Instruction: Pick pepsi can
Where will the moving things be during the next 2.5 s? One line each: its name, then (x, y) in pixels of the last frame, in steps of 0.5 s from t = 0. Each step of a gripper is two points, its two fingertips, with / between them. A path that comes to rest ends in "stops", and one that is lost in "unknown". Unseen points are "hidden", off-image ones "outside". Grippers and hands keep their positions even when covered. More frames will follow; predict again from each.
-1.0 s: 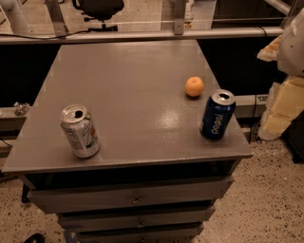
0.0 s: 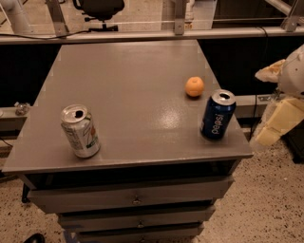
robot gripper: (254, 147)/(256, 76) (247, 144)/(256, 84) (238, 137)/(253, 86) (223, 135)/(238, 88) (204, 134)/(217, 94) (200, 125)/(211, 98)

